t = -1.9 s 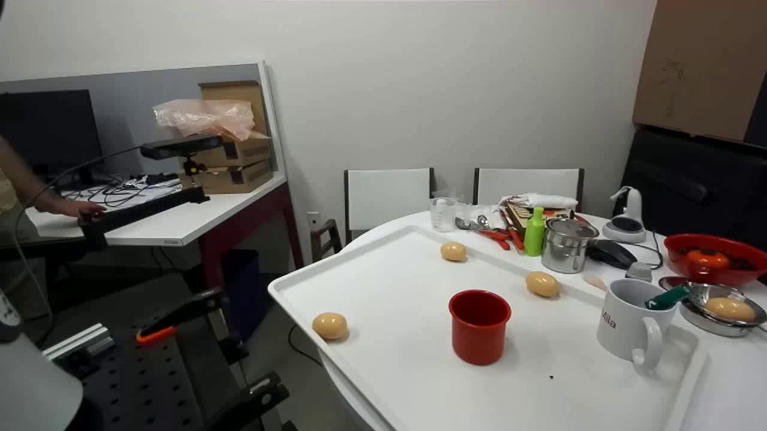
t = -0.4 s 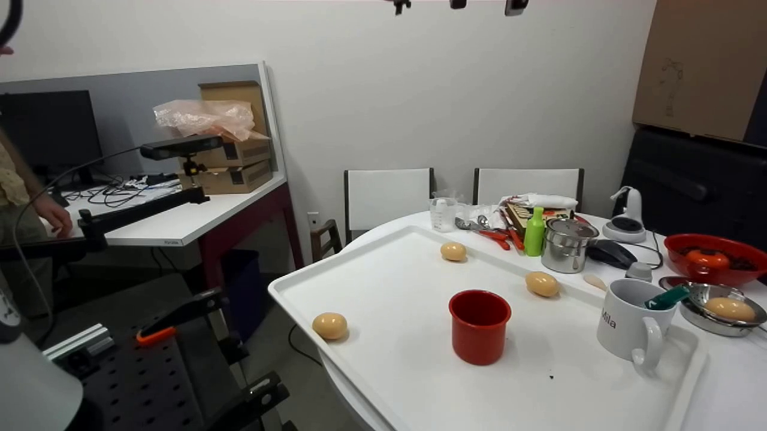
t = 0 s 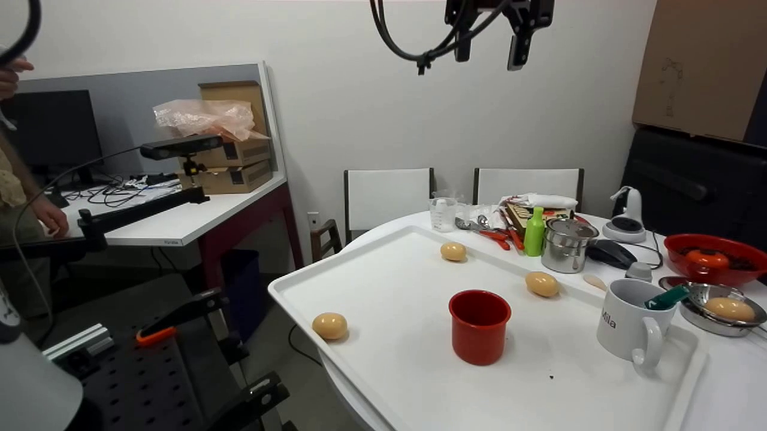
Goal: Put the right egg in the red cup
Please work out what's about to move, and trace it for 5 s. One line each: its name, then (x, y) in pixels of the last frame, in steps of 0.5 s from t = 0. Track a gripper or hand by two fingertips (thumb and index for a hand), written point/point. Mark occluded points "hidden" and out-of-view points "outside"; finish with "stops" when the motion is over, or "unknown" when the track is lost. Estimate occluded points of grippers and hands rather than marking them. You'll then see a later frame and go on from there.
human hand on the left: (24, 59)/(34, 67) (18, 60)/(31, 71) outside outside outside outside outside outside (2, 103)/(8, 110) outside outside
gripper: (513, 71)/(464, 63) (525, 108)/(476, 104) (528, 107)/(478, 103) (517, 139)/(471, 132) (522, 175)/(475, 165) (528, 183)/(483, 174) (530, 192)/(485, 182) (546, 228)/(500, 214) (556, 259)/(511, 243) (556, 271)/(512, 255) (556, 279)/(513, 261)

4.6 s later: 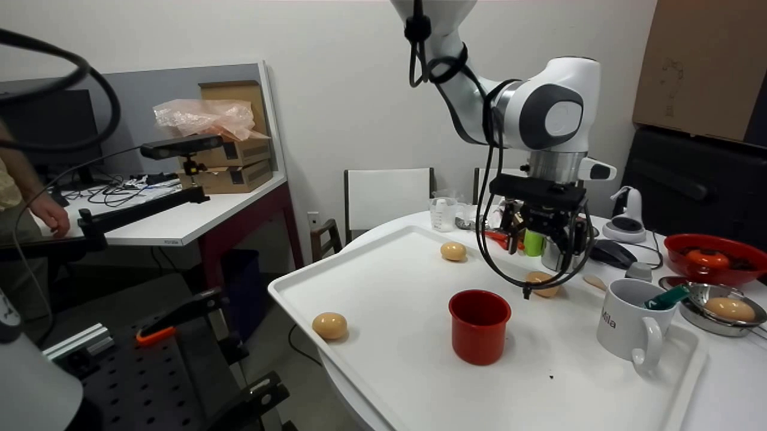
brown egg: (542, 284) (542, 284) (542, 284) (542, 284) (542, 284) (543, 285) (543, 283) (544, 281) (546, 274) (550, 261) (547, 254)
gripper: (557, 271)/(513, 255) (557, 280)/(514, 263) (563, 285)/(520, 269) (564, 287)/(522, 271) (571, 291)/(530, 273) (570, 295)/(529, 277) (559, 299)/(525, 282) (555, 298)/(527, 283) (559, 288)/(531, 275) (568, 272)/(539, 260) (562, 269)/(534, 256)

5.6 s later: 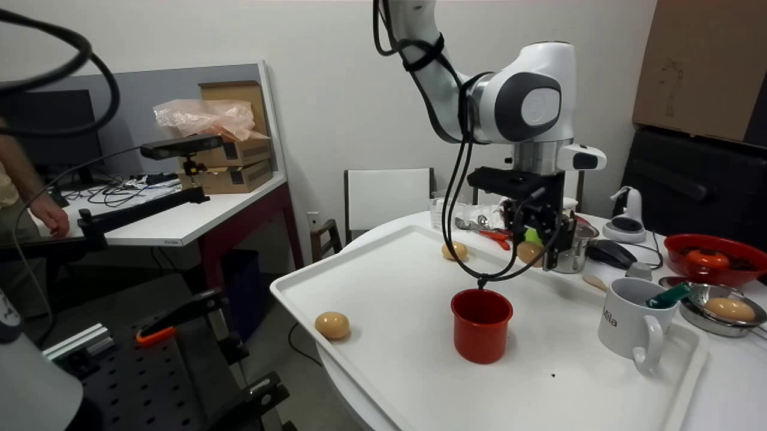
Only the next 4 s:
brown egg: (532, 254) (532, 260) (531, 267) (515, 275) (502, 276) (497, 283) (488, 300) (478, 325) (476, 327)
gripper: (546, 270)/(520, 256) (556, 272)/(529, 258) (558, 283)/(531, 266) (528, 295)/(507, 277) (516, 296)/(495, 277) (511, 303)/(491, 284) (497, 316)/(479, 295) (496, 316)/(472, 288) (500, 295)/(472, 270)

